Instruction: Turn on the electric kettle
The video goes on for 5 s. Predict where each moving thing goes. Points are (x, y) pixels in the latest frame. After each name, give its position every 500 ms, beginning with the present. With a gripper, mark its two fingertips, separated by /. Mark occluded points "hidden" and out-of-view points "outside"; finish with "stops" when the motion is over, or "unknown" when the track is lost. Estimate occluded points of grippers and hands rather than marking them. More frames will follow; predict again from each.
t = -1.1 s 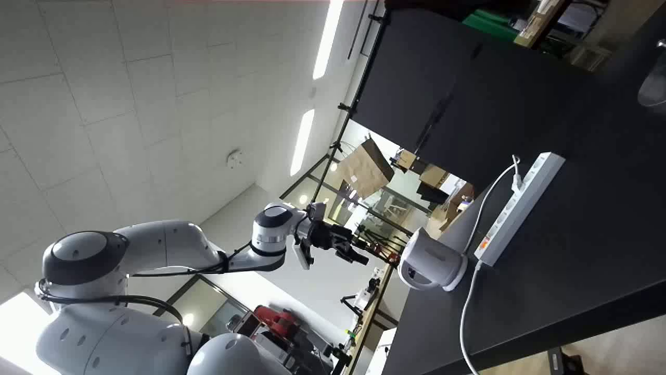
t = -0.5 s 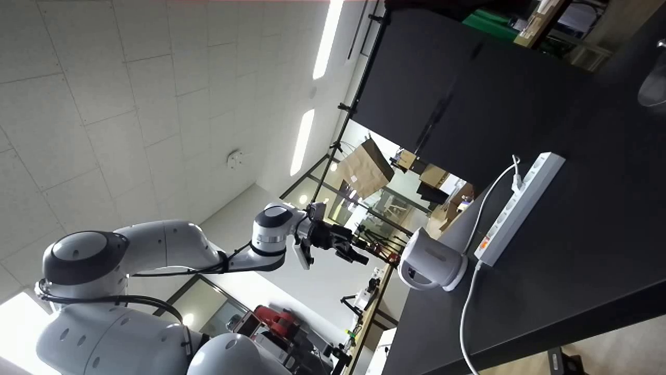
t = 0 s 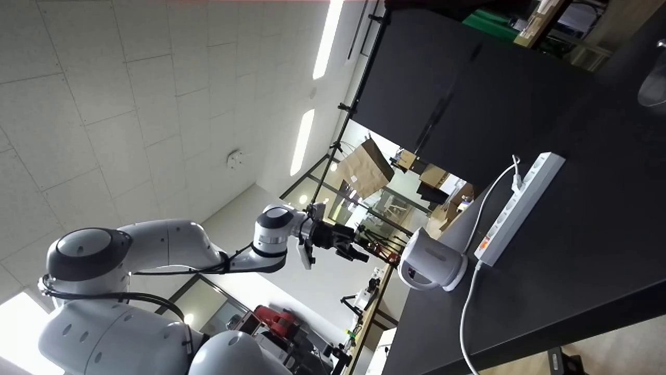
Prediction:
gripper: (368, 244)/(368, 259) (380, 244)/(377, 255) (383, 252)/(382, 256) (386, 259)/(386, 259) (386, 259)/(386, 259) (388, 262)/(388, 262) (393, 264)/(393, 264) (396, 265)/(396, 265) (399, 264)/(399, 264) (399, 264)/(399, 264) (393, 257)/(393, 257)

